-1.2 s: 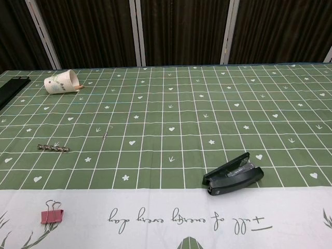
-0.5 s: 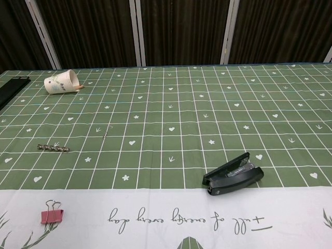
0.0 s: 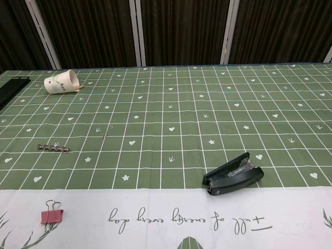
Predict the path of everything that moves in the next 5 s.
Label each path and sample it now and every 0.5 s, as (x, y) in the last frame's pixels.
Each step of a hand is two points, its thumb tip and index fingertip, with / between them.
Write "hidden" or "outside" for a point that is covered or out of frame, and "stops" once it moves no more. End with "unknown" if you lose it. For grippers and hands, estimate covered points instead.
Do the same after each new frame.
short silver metal chain: (53, 148) (53, 148) (53, 148) (53, 148) (53, 148) (52, 150) (57, 138) (67, 124) (87, 113) (96, 114) (99, 116)
robot hand: outside (30, 130)/(34, 122) (55, 141)/(56, 136) (62, 147)/(63, 140) (66, 151)/(67, 145) (67, 153)/(66, 148) (71, 139)/(70, 135) (80, 121)/(77, 118) (96, 104)/(93, 101) (103, 103)/(100, 101) (106, 106)/(103, 104)

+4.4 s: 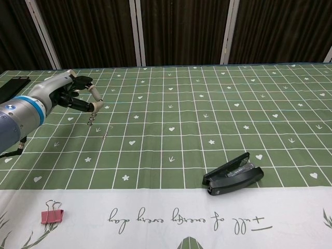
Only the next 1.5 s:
short silver metal chain: (95, 113) (98, 116) (102, 119) (105, 121)
robot hand: (102, 103)/(100, 101) (106, 105)/(103, 103) (109, 108)/(106, 105) (112, 109)/(108, 107)

